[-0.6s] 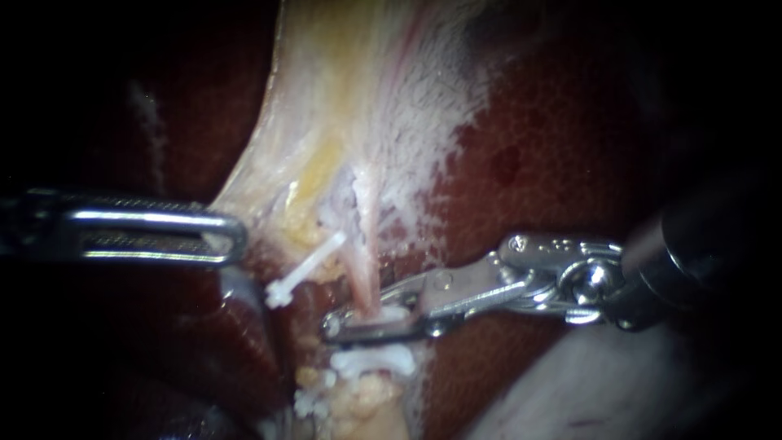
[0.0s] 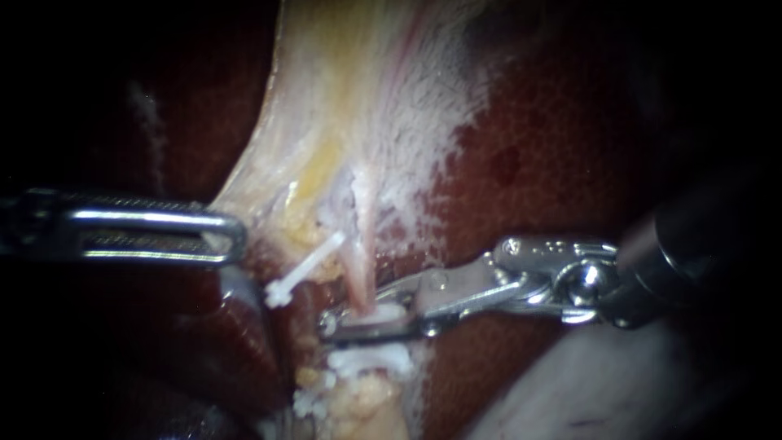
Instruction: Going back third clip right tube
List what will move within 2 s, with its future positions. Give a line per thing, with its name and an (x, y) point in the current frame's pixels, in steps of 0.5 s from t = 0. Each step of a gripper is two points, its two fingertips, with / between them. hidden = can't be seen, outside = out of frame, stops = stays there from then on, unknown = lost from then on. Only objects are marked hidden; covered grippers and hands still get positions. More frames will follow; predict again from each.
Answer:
white surgical clip: (365, 319) (365, 310) (365, 302) (368, 297) (373, 293)
white surgical clip: (304, 270) (302, 266) (299, 263) (302, 256) (321, 257)
left gripper: (244, 243)/(241, 227) (242, 241)/(238, 225) (240, 238)/(236, 222) (240, 229)/(237, 214) (263, 240)/(259, 224)
right gripper: (325, 318)/(323, 336) (400, 260)/(399, 313) (474, 203)/(475, 290) (479, 215)/(482, 305) (469, 233)/(479, 324)

